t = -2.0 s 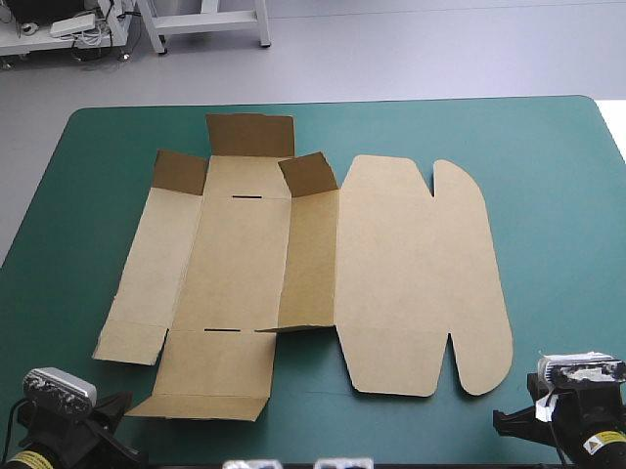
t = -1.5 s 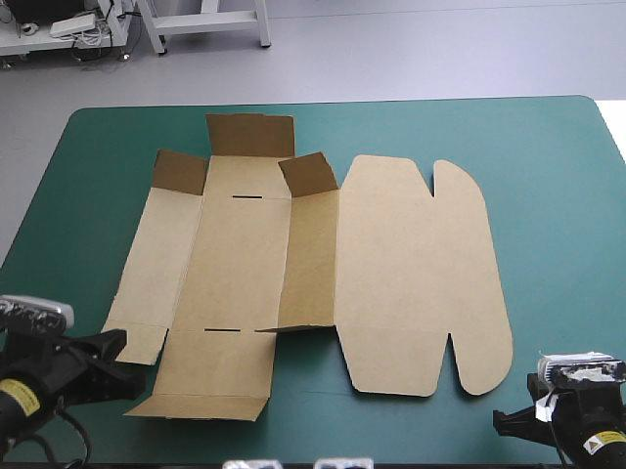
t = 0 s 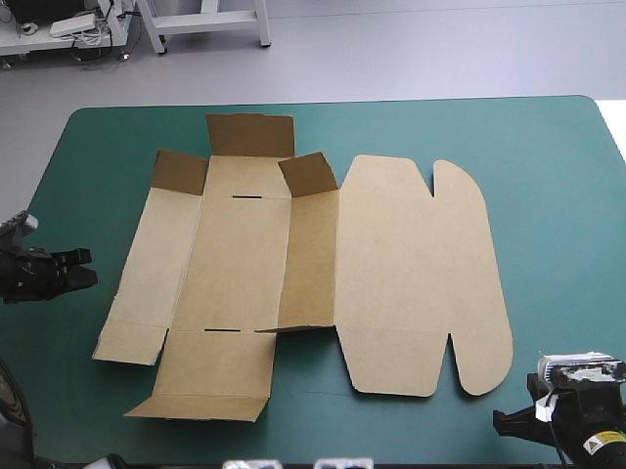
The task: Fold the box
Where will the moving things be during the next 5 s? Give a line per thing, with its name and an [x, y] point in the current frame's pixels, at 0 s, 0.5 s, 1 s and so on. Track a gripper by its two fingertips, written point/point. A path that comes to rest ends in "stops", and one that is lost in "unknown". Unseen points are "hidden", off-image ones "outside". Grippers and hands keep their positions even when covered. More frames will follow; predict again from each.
brown cardboard box: [311, 273] [312, 272] [312, 272] [313, 272] [311, 273] [321, 269] [352, 274] [368, 297] [382, 319] stops
left gripper: [94, 274]/[97, 281] [118, 277]/[119, 284] [142, 281]/[141, 287] [166, 284]/[162, 290] [171, 267]/[166, 272] [194, 212]/[189, 213] [245, 190]/[240, 188] [284, 197]/[282, 192] [321, 204]/[321, 197] [320, 210]/[320, 203] [319, 216]/[319, 209]
right gripper: [529, 383]/[531, 375] [529, 383]/[531, 375] [529, 383]/[531, 375] [529, 383]/[531, 375] [529, 383]/[531, 375] [528, 383]/[530, 375] [524, 383]/[526, 375] [523, 381]/[525, 374] [522, 374]/[524, 366] [537, 281]/[539, 272] [552, 189]/[553, 179]

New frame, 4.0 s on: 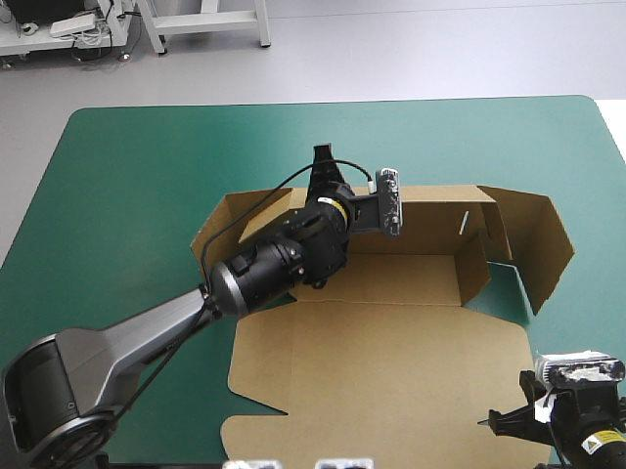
brown cardboard box: [382, 319] [382, 319] [382, 320] [382, 320] [378, 320] [374, 320] stops
left gripper: [321, 203]/[321, 196] [320, 209]/[320, 203] [319, 216]/[319, 209] [316, 217]/[316, 210] [315, 217]/[315, 210] [318, 217]/[318, 210] [322, 216]/[322, 209] [326, 215]/[326, 208] [328, 214]/[328, 207] stops
right gripper: [521, 380]/[523, 372] [536, 287]/[538, 279] [551, 195]/[552, 185] [510, 190]/[511, 183] [506, 208]/[507, 201] [493, 241]/[494, 233] [485, 268]/[487, 248] [477, 292]/[481, 261] [471, 275]/[480, 255] [465, 259]/[480, 249] [462, 250]/[479, 245]

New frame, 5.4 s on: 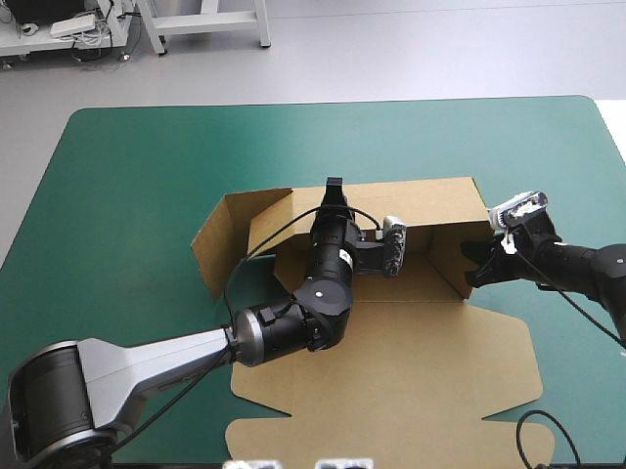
brown cardboard box: [371, 317] [372, 317] [372, 317] [370, 315] [368, 313] [351, 298] [326, 275] [299, 272] [317, 325] [341, 327] [340, 324]
left gripper: [332, 216]/[332, 202] [335, 238]/[337, 197] [362, 271]/[375, 218] [290, 201]/[320, 179] [217, 131]/[265, 140] [162, 115]/[205, 134] [116, 129]/[143, 148] [82, 138]/[93, 152] [65, 149]/[68, 154] [75, 159]/[78, 163] [77, 161]/[80, 165]
right gripper: [462, 250]/[479, 245] [463, 248]/[479, 243] [466, 247]/[481, 242] [465, 245]/[479, 241] [464, 243]/[477, 239] [450, 221]/[463, 217] [429, 187]/[441, 183] [405, 178]/[416, 174] [415, 242]/[428, 238] [404, 227]/[418, 224] [392, 204]/[411, 198]

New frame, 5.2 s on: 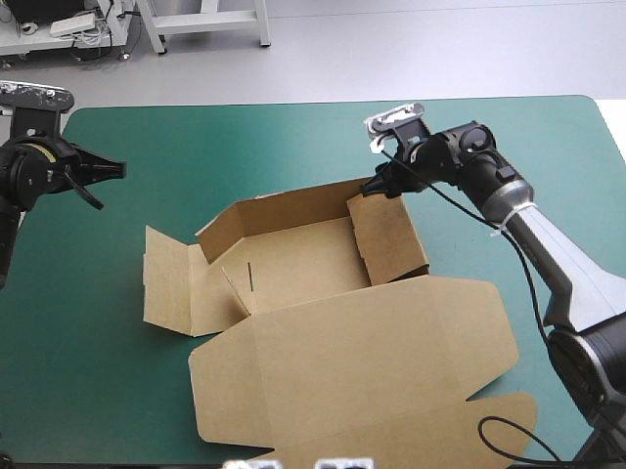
brown cardboard box: [339, 322] [339, 322] [339, 322] [342, 324] [329, 274] [309, 225] [297, 229] [291, 231] [278, 231] [271, 235] [267, 244]
left gripper: [78, 161]/[81, 166] [82, 165]/[85, 169] [85, 173]/[88, 178] [87, 171]/[90, 176] [72, 168]/[74, 173] [85, 161]/[86, 167] [137, 148]/[138, 154] [145, 134]/[146, 140] [153, 130]/[154, 136] [163, 134]/[164, 142] [176, 155]/[174, 165]
right gripper: [388, 196]/[409, 190] [416, 158]/[434, 149] [390, 198]/[419, 191] [393, 231]/[411, 226] [401, 198]/[416, 194] [401, 149]/[417, 146] [385, 146]/[400, 143] [368, 141]/[383, 139] [353, 139]/[366, 137] [343, 141]/[357, 139] [332, 148]/[346, 146]

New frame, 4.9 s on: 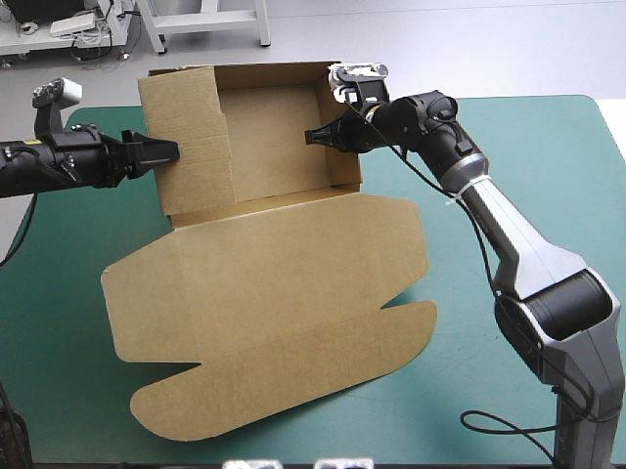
brown cardboard box: [266, 242] [270, 247] [257, 259] [274, 313] [280, 330] [277, 332] [278, 331] [283, 329] stops
left gripper: [177, 148]/[178, 156] [174, 177]/[160, 192] [170, 176]/[146, 186] [196, 223]/[179, 225] [209, 243]/[198, 244] [220, 245]/[192, 243] [237, 232]/[179, 225] [234, 203]/[176, 199] [214, 145]/[188, 167] [146, 128]/[137, 169] [111, 207]/[103, 245]
right gripper: [334, 147]/[347, 145] [328, 150]/[341, 148] [338, 170]/[352, 168] [353, 221]/[366, 219] [362, 250]/[374, 248] [356, 256]/[377, 251] [346, 246]/[384, 237] [334, 211]/[379, 202] [341, 169]/[389, 160] [349, 171]/[392, 164] [350, 202]/[382, 196]

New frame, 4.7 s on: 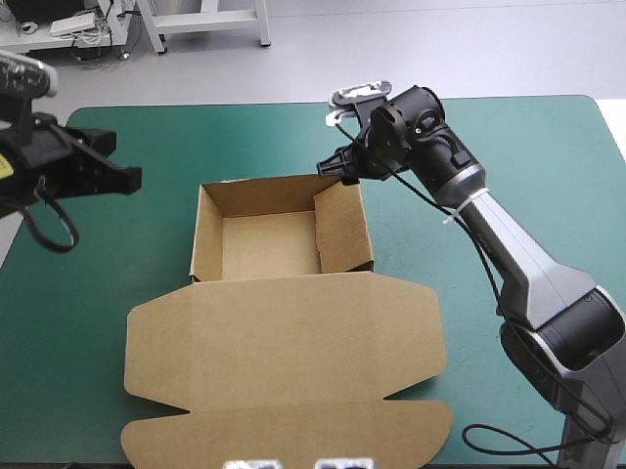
brown cardboard box: [284, 324] [290, 327] [298, 330] [375, 317] [452, 304] [526, 291] [532, 283] [534, 279] [537, 275] stops
left gripper: [111, 135]/[100, 179] [111, 253]/[105, 287] [112, 367]/[110, 391] [113, 370]/[112, 390] [115, 373]/[115, 389] [116, 376]/[117, 388] [117, 376]/[118, 388] [121, 379]/[121, 390] [125, 383]/[126, 393] [132, 384]/[133, 393] [131, 389]/[133, 396]
right gripper: [348, 184]/[389, 177] [351, 213]/[377, 208] [356, 241]/[369, 238] [446, 244]/[456, 241] [536, 247]/[543, 245] [621, 249]/[624, 247] [611, 223]/[624, 223] [615, 204]/[624, 204] [623, 192]/[624, 188] [579, 264]/[590, 246] [529, 349]/[531, 332]

